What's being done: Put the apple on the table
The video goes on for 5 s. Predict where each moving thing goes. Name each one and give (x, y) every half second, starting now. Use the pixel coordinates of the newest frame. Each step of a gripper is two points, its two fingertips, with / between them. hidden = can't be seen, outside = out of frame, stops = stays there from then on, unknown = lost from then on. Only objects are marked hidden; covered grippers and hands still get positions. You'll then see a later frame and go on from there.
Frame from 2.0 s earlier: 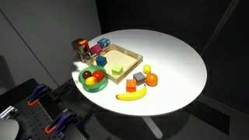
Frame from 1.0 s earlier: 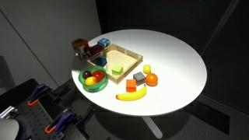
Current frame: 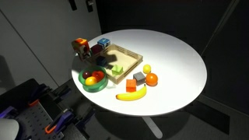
gripper: (90, 13)/(76, 11) (91, 15)/(76, 13) (99, 26)/(85, 23) (109, 40)/(94, 37) (111, 56)/(96, 53) (106, 68)/(90, 64) (101, 75)/(86, 71) (98, 75)/(83, 72) (97, 77)/(82, 75) stops

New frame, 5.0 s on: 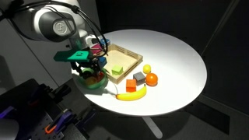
yellow-orange apple: (91, 81) (91, 81) (91, 81) (91, 81) (91, 81) (91, 81) (91, 81) (91, 81) (92, 81) (94, 77) (100, 75)
gripper: (97, 77)/(83, 76) (98, 77)/(83, 76) (98, 77)/(83, 76) (100, 76)/(86, 75) (102, 79)/(87, 77) (101, 79)/(86, 77) (101, 80)/(85, 78) (99, 81)/(85, 80) (98, 82)/(87, 81) (100, 77)/(89, 76) (102, 71)/(91, 69)

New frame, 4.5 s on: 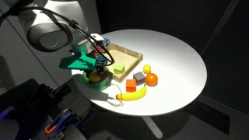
yellow-orange apple: (95, 77) (101, 75) (107, 72) (113, 69) (120, 65) (126, 63) (131, 64) (134, 69) (144, 65) (157, 58) (170, 51)
yellow lemon: (147, 69) (147, 69) (147, 69) (147, 69) (147, 69) (147, 69) (147, 69) (147, 69) (148, 69) (151, 70) (153, 70)
gripper: (100, 76)/(90, 75) (102, 71)/(91, 69) (111, 73)/(99, 70) (121, 70)/(109, 66) (126, 66)/(115, 62) (131, 63)/(121, 59) (137, 65)/(127, 62) (140, 69)/(128, 64) (140, 69)/(127, 64) (137, 70)/(123, 64) (131, 70)/(116, 65)

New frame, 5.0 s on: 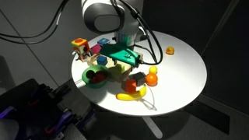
yellow-orange apple: (170, 51) (180, 48) (189, 45) hidden hidden hidden hidden hidden hidden hidden hidden
yellow lemon: (153, 70) (151, 69) (149, 67) (148, 67) (149, 68) (150, 68) (150, 68) (151, 69) (151, 69) (149, 68) (149, 68)
gripper: (131, 70)/(116, 65) (124, 73)/(109, 66) (119, 78)/(102, 70) (113, 80)/(95, 72) (106, 79)/(87, 71) (101, 77)/(82, 68) (99, 73)/(79, 64) (100, 68)/(80, 60) (96, 55)/(77, 48) (87, 44)/(73, 38) (73, 44)/(62, 38)

